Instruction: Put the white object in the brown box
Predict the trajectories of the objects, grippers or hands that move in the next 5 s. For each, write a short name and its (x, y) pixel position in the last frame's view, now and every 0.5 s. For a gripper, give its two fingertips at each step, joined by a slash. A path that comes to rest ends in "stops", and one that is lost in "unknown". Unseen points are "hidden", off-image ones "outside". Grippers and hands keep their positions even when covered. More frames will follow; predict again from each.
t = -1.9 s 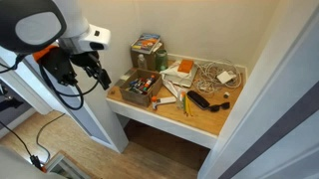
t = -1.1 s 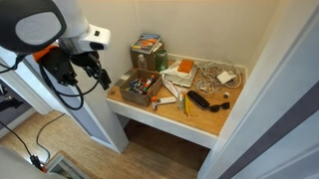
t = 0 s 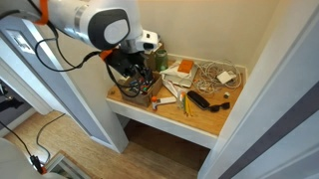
white marker: (179, 98) (179, 98) (179, 98) (179, 98) (179, 98) (179, 98) (179, 98) (179, 98) (178, 97) (170, 86) (156, 71)
gripper: (147, 84)/(134, 75) (166, 84)/(154, 76) (177, 85)/(165, 77) (176, 86)/(164, 78) (179, 89)/(167, 81) (182, 93)/(171, 85) (185, 98)/(174, 91) (182, 101)/(176, 97) (179, 100)/(177, 98) (171, 90)/(169, 89) (157, 74)/(154, 73)

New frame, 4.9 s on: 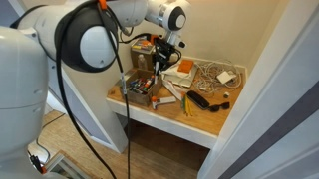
white marker: (157, 72) (151, 64) (149, 63) (149, 64) (146, 70) (144, 76) (141, 81) (141, 84) (140, 87) stops
gripper: (158, 76)/(155, 75) (152, 65)/(150, 64) (149, 64)/(146, 63) (149, 65)/(146, 64) (144, 68)/(142, 67) (143, 73)/(140, 72) (141, 76)/(139, 75) (143, 80)/(139, 79) (139, 74)/(129, 73) (143, 66)/(129, 65) (152, 67)/(136, 64)

